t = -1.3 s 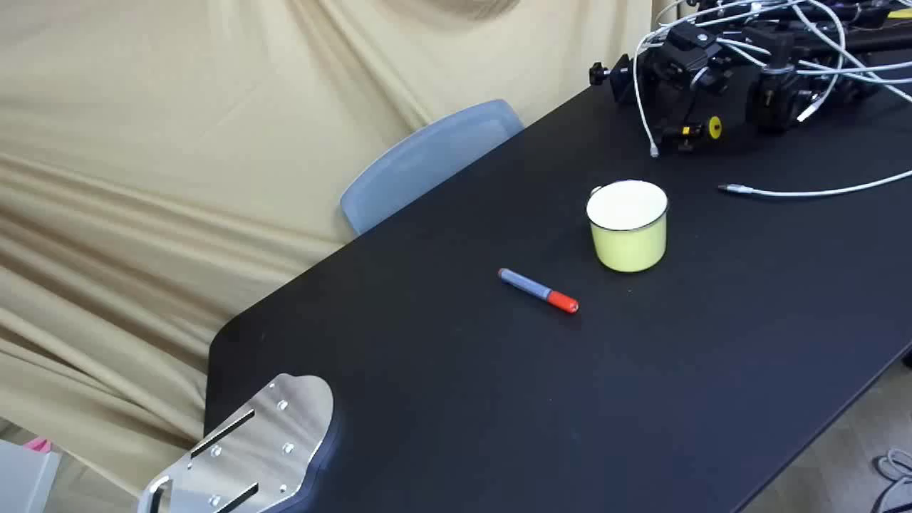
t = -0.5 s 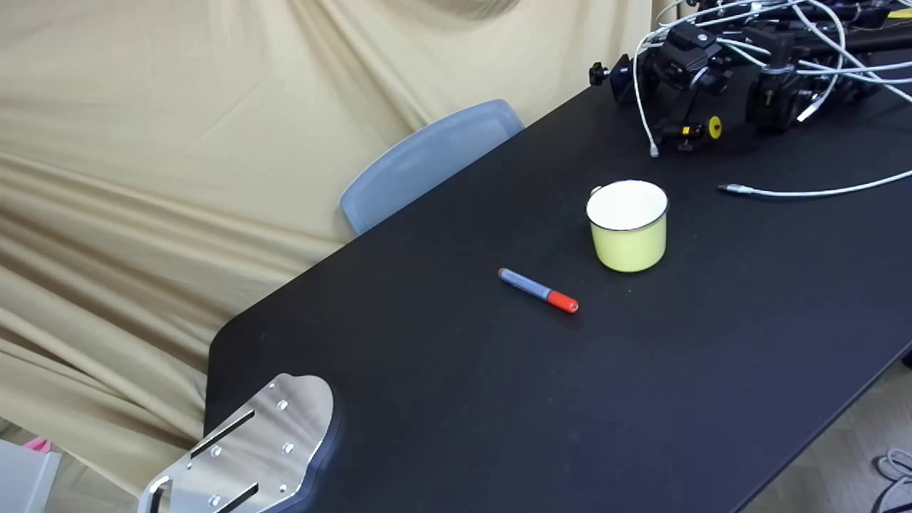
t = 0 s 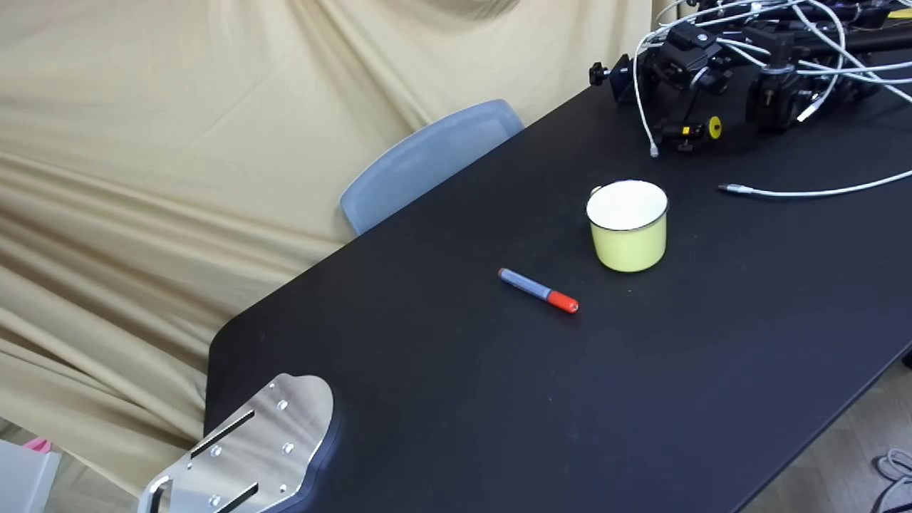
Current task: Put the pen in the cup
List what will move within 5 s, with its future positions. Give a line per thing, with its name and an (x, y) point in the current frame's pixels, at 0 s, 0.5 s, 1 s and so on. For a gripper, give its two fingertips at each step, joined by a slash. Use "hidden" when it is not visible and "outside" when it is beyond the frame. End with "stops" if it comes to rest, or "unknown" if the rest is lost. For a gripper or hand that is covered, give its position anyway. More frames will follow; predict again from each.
black two-finger gripper: outside outside outside (631, 105)/(703, 42) (590, 208)/(645, 137) (563, 250)/(616, 180) (577, 264)/(615, 192) (544, 280)/(575, 211) (513, 292)/(548, 229) (502, 294)/(540, 235) (521, 278)/(560, 225)

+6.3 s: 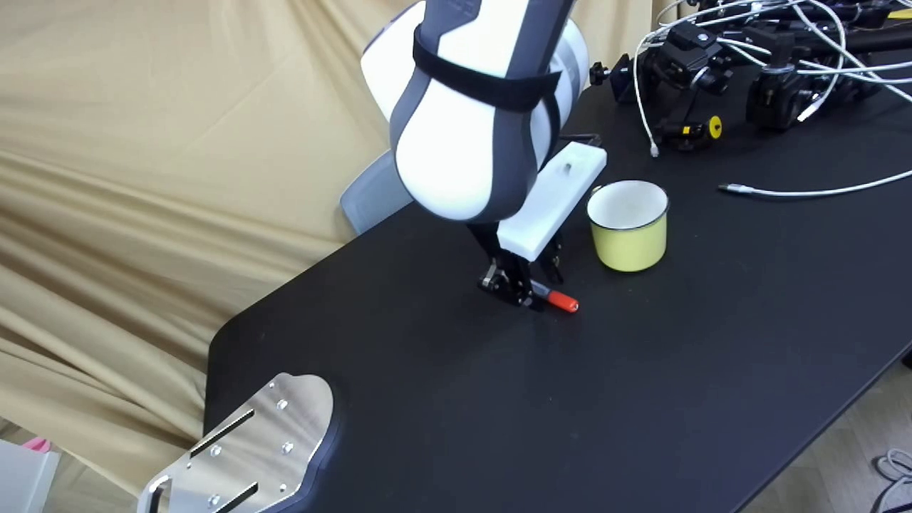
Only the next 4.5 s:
grey pen with red cap: (539, 291) (534, 290) (523, 278) (569, 212) (648, 149) (693, 142) (684, 166) (668, 184) (650, 190) (640, 208)
black two-finger gripper: (536, 306)/(557, 281) (537, 300)/(545, 288) (527, 288)/(536, 275) (570, 222)/(578, 207) (650, 157)/(656, 142) (696, 149)/(701, 135) (686, 172)/(691, 159) (670, 190)/(674, 177) (652, 196)/(656, 183) (643, 199)/(655, 175)

